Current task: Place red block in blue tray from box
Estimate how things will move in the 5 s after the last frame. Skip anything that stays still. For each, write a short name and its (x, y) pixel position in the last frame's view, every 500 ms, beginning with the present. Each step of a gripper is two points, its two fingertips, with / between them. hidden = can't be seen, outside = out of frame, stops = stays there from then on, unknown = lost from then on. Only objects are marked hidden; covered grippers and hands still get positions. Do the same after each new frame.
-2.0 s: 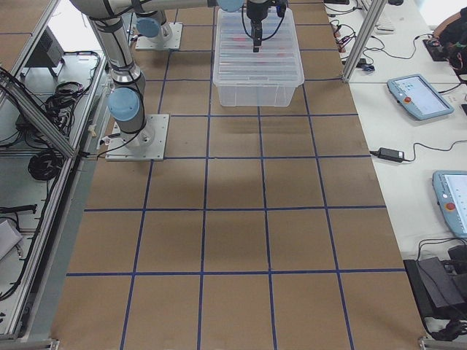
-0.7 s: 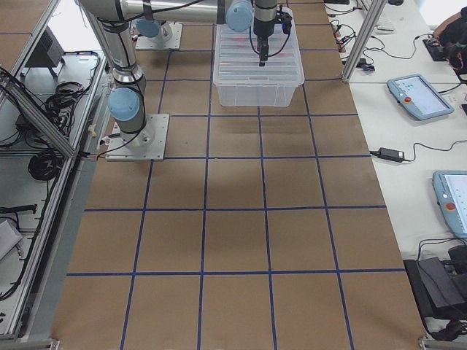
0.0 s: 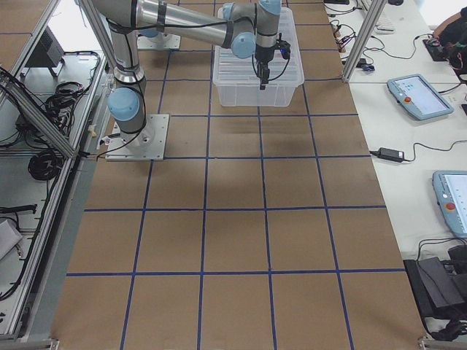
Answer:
clear plastic box lid: (257, 45) (258, 51) (259, 57) (260, 63) (260, 70) (260, 74) stops
robot's left gripper: outside outside outside outside outside outside outside (260, 9)/(260, 18) (261, 23)/(262, 31) (261, 31)/(262, 39) (257, 36)/(258, 44)
robot's right gripper: (260, 77)/(262, 89) (261, 83)/(264, 94) (263, 96)/(266, 107) (265, 106)/(266, 117) (266, 112)/(267, 124) (266, 117)/(267, 131) (276, 92)/(277, 107) (268, 49)/(270, 66) (261, 48)/(263, 63) stops

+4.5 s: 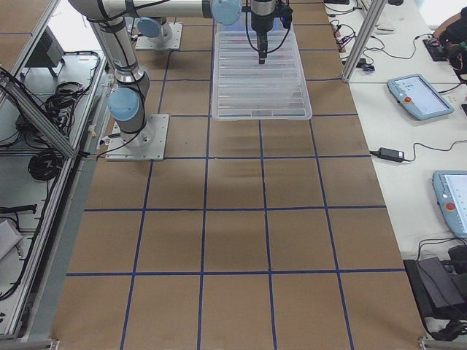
robot's left gripper: (261, 30)/(262, 39) (257, 35)/(258, 44) (255, 39)/(257, 48) (258, 43)/(260, 48) (264, 34)/(265, 37) (265, 6)/(267, 9) outside (253, 9)/(254, 11) (254, 8)/(255, 13) outside outside
robot's right gripper: (260, 48)/(262, 63) (260, 48)/(262, 63) (260, 48)/(262, 63) (260, 48)/(262, 63) (260, 48)/(262, 63) (261, 47)/(262, 63) (261, 48)/(263, 64) (268, 77)/(269, 95) (260, 119)/(262, 138) (256, 131)/(258, 149) (257, 126)/(259, 145)

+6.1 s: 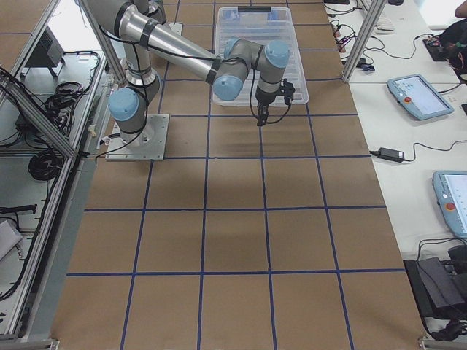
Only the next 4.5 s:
clear plastic box lid: (259, 61) (258, 54) (257, 46) stops
robot's right gripper: (260, 108)/(260, 126) (261, 97)/(262, 113) (259, 87)/(261, 103) (262, 79)/(266, 95) (249, 54)/(252, 69) (248, 48)/(249, 63) stops

